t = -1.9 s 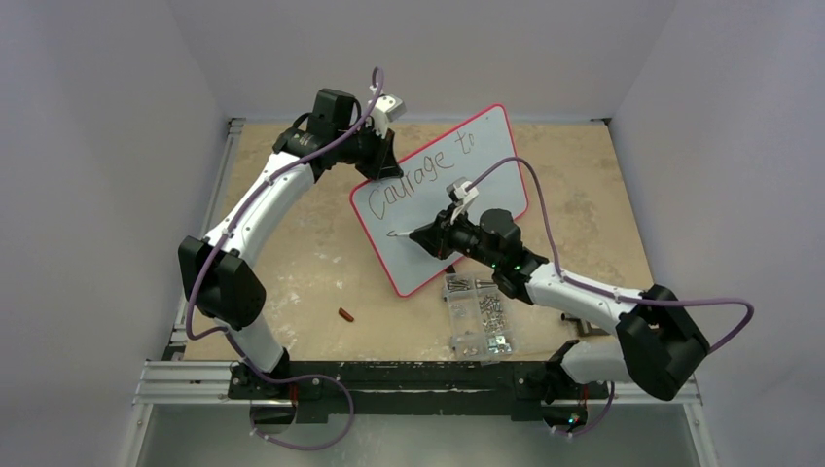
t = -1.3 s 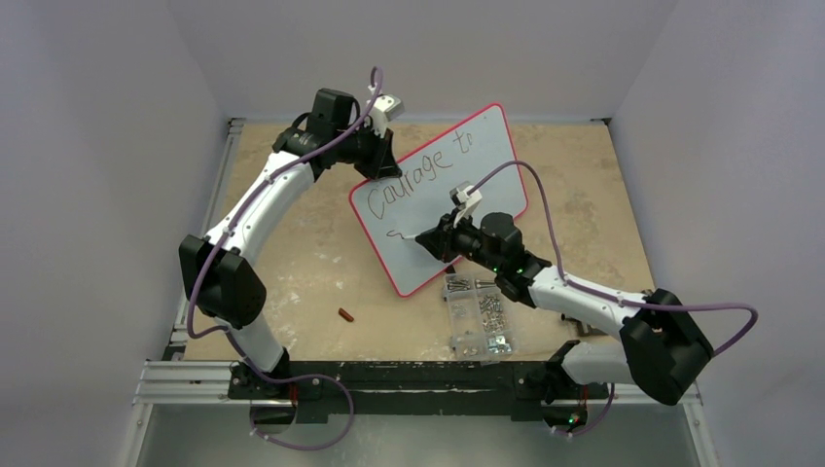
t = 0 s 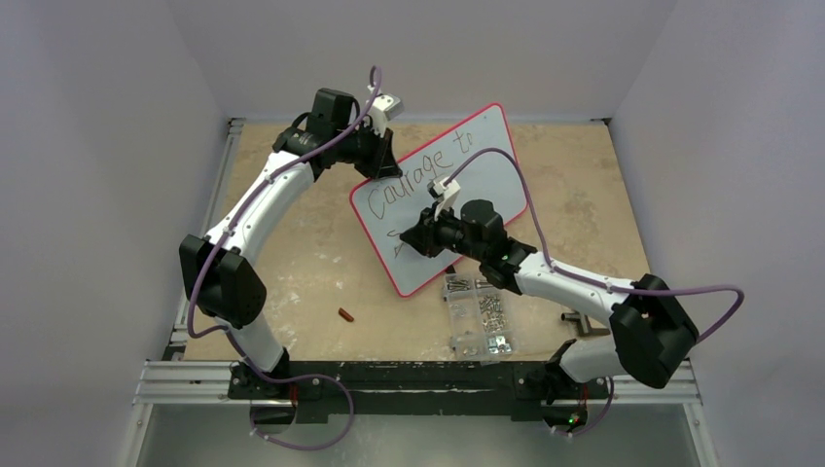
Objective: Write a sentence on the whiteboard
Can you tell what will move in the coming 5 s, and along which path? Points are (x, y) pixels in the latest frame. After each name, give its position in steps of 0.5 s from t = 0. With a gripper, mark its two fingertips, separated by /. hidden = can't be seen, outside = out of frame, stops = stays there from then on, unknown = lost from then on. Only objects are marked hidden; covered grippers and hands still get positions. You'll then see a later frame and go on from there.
white marker pen: (406, 239) (410, 228) (420, 228) (421, 225) (421, 222) (421, 219) (417, 216) (416, 217) (418, 223) (428, 234) (434, 234)
robot's right gripper: (403, 233)/(405, 231) (407, 224)/(409, 222) (417, 223)/(420, 221) (415, 222)/(418, 220) (415, 222)/(418, 221) (420, 213)/(423, 212) (417, 211)/(420, 210) (410, 208)/(413, 207) (416, 218)/(418, 217) (428, 235)/(431, 234) (426, 218)/(429, 217)

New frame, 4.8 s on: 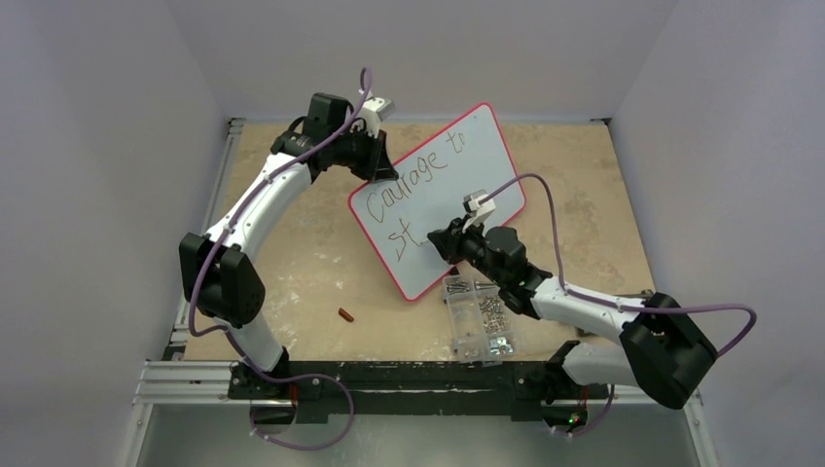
white marker pen: (432, 237) (436, 230) (441, 222) (442, 218) (440, 217) (437, 216) (435, 218) (436, 220) (436, 216) (439, 215) (444, 217)
robot's right gripper: (431, 232)/(433, 231) (427, 213)/(430, 211) (438, 216)/(442, 215) (440, 214)/(443, 212) (439, 213)/(442, 212) (433, 211)/(436, 209) (430, 210)/(433, 209) (434, 220)/(437, 219) (434, 209)/(437, 208) (435, 210)/(438, 209) (442, 213)/(445, 212)

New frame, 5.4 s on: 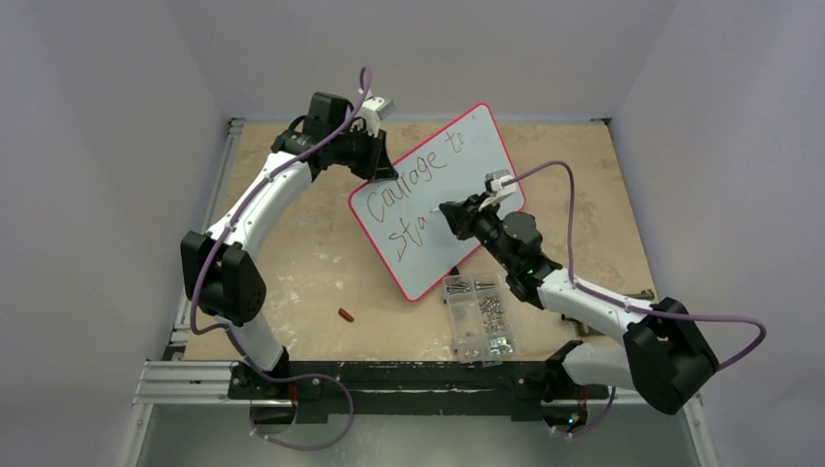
white marker pen: (445, 208) (442, 209) (441, 211) (442, 213) (442, 204) (447, 209) (451, 210) (456, 204) (460, 202) (458, 198) (454, 195)
robot's right gripper: (442, 204)/(445, 203) (437, 201)/(440, 200) (441, 212)/(444, 211) (440, 208)/(443, 207) (440, 198)/(443, 198) (445, 202)/(448, 201) (448, 210)/(451, 209) (454, 199)/(457, 198) (460, 197)/(463, 196) (457, 195)/(460, 194) (451, 191)/(455, 190)

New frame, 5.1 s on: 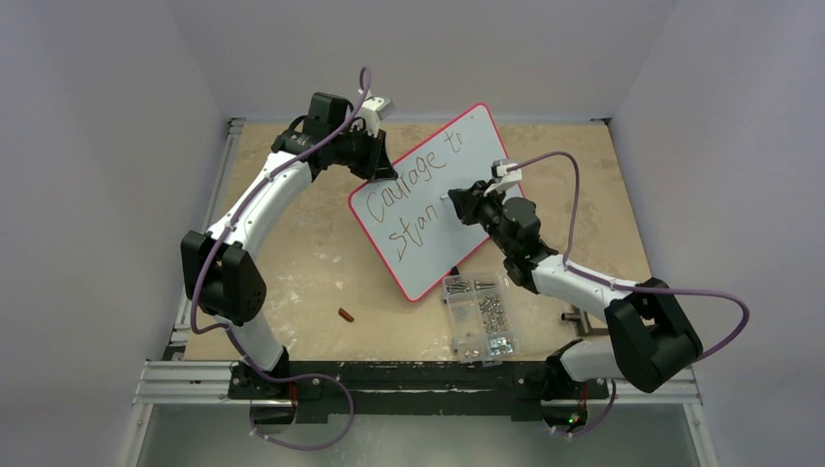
white marker pen: (454, 195) (451, 199) (452, 194) (452, 188) (452, 183) (456, 187) (460, 190) (464, 193) (479, 188) (475, 188) (470, 184)
robot's right gripper: (451, 191)/(454, 190) (449, 195)/(452, 194) (452, 195)/(455, 194) (454, 191)/(457, 191) (450, 180)/(453, 179) (454, 191)/(457, 190) (456, 192)/(459, 192) (462, 190)/(465, 190) (478, 183)/(481, 183) (473, 184)/(476, 184) (467, 181)/(470, 181)

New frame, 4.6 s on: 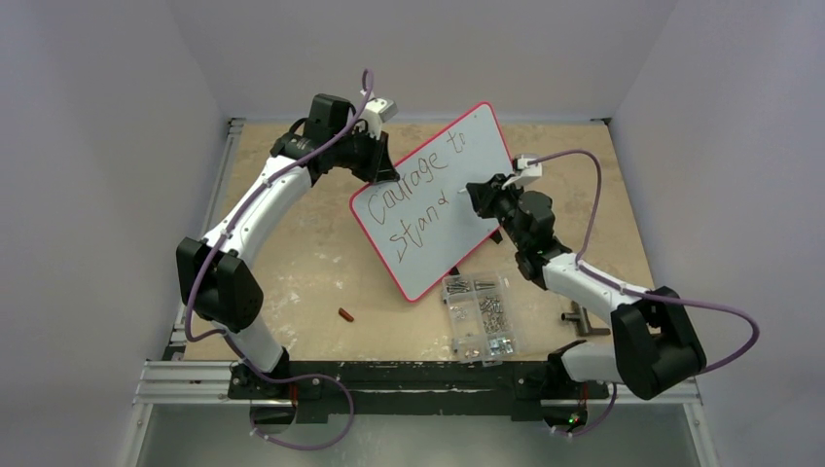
white marker pen: (472, 188) (469, 182) (472, 175) (474, 172) (476, 171) (475, 171) (468, 176) (461, 176) (456, 172) (457, 175) (463, 184)
robot's right gripper: (470, 184)/(473, 183) (467, 178)/(470, 178) (470, 170)/(473, 170) (475, 164)/(478, 164) (476, 165)/(479, 165) (475, 169)/(478, 169) (466, 172)/(469, 172) (458, 173)/(461, 172) (454, 167)/(456, 167) (455, 169)/(457, 169) (460, 181)/(463, 181)

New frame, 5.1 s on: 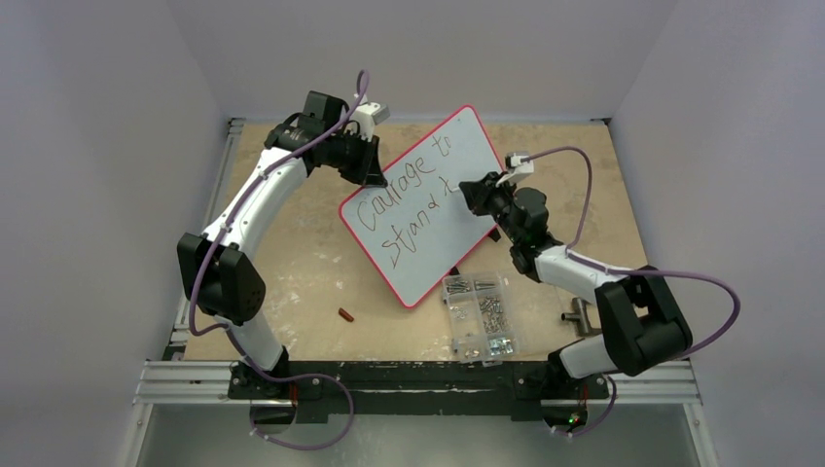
white marker pen: (464, 186) (468, 191) (469, 188) (471, 180) (474, 178) (474, 178) (473, 171) (469, 170) stops
robot's right gripper: (461, 183)/(464, 183) (465, 189)/(468, 189) (467, 185)/(470, 185) (468, 179)/(471, 179) (471, 174)/(475, 174) (473, 176)/(477, 175) (471, 168)/(474, 168) (466, 168)/(469, 168) stops

